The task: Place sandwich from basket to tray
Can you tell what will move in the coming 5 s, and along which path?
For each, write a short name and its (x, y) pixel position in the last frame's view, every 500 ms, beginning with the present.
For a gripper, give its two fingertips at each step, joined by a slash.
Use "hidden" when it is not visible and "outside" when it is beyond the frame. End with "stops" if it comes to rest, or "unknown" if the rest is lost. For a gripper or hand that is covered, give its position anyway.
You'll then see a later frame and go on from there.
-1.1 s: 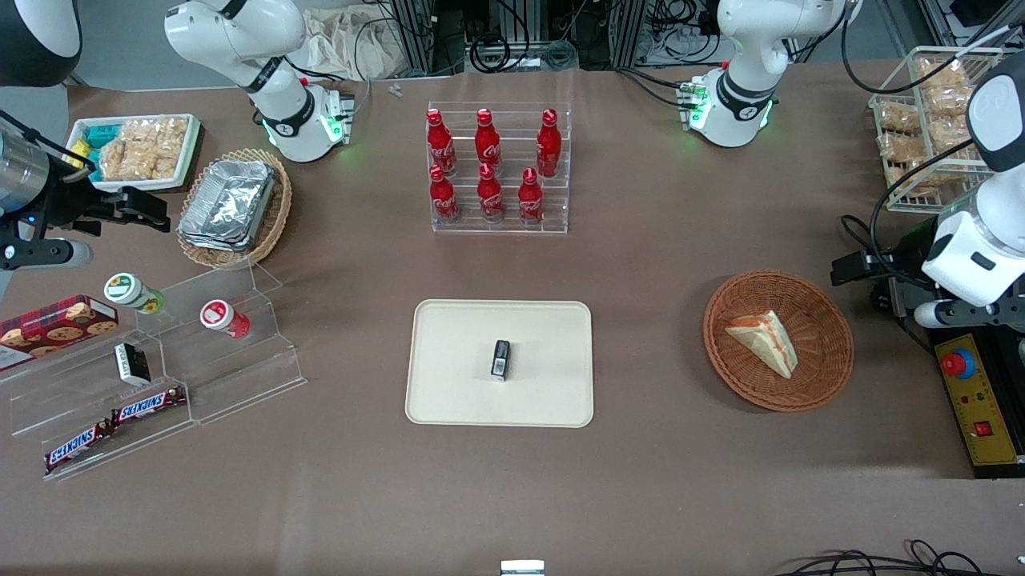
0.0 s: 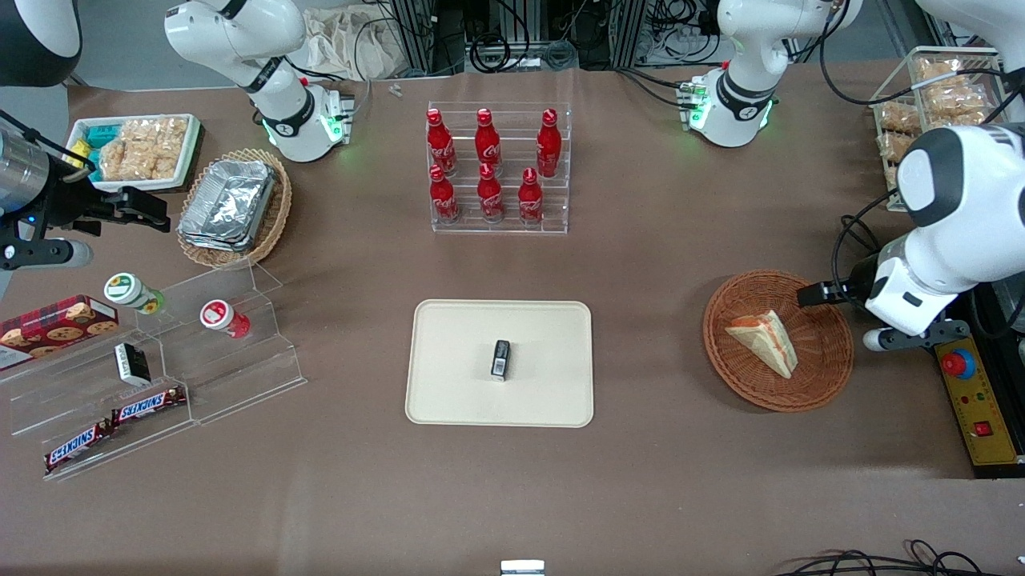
triangular sandwich: (766, 341) (766, 341) (766, 341) (766, 341) (765, 340) (764, 339) (734, 330) (701, 320) (624, 335) hidden hidden
gripper: (802, 310)/(851, 302) (788, 317)/(828, 300) (776, 338)/(808, 315) (768, 347)/(797, 322) (761, 348)/(787, 325) (769, 339)/(775, 333) (786, 312)/(791, 308) (727, 296)/(733, 295) (614, 316)/(620, 316) (578, 341)/(583, 341) (570, 349)/(576, 349)

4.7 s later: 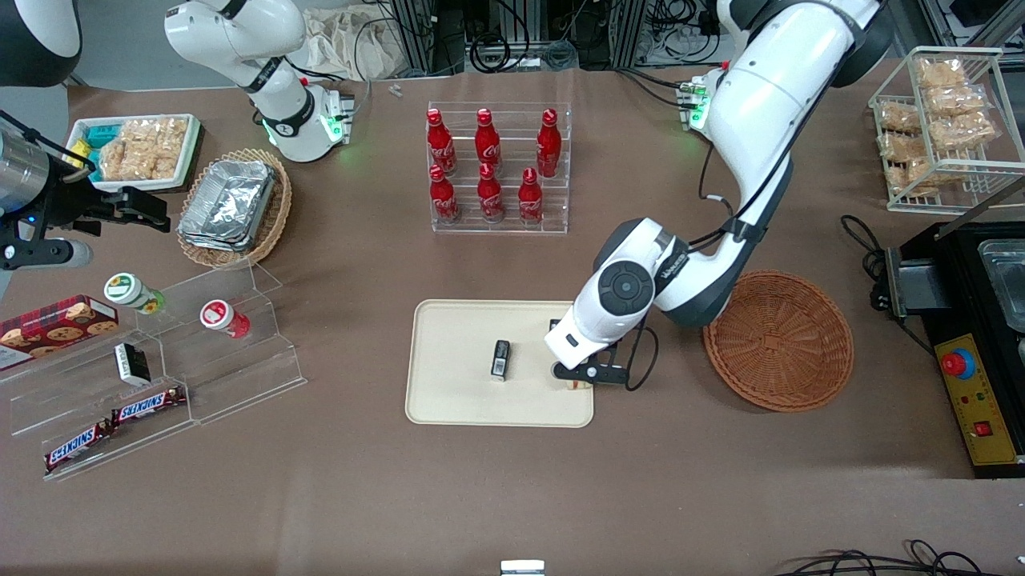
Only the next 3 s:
gripper: (573, 345)/(579, 345) (565, 350)/(580, 350) (564, 350)/(609, 345) (630, 326)/(682, 322) (752, 303)/(811, 292) (804, 280)/(867, 272) (826, 279)/(890, 270)

